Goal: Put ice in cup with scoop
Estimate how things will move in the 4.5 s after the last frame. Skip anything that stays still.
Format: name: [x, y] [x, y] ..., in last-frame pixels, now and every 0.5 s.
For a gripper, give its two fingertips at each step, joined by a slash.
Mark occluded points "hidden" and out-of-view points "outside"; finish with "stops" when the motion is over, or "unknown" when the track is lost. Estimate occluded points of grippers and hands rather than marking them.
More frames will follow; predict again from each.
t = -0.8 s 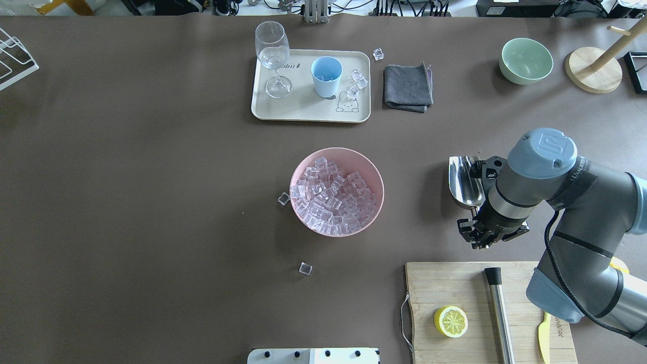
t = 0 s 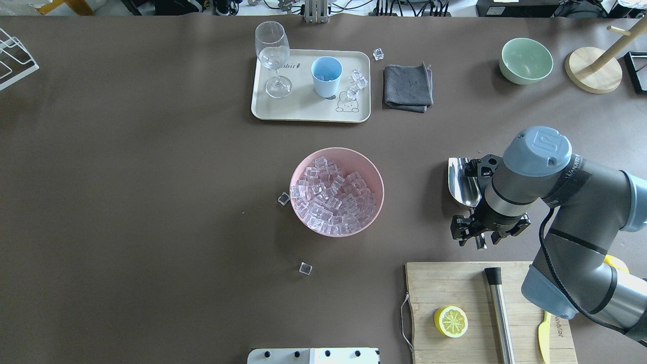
robot's right gripper: [459, 241]/[491, 239] [487, 201]/[527, 194] [572, 170]/[614, 160] outside outside outside stops

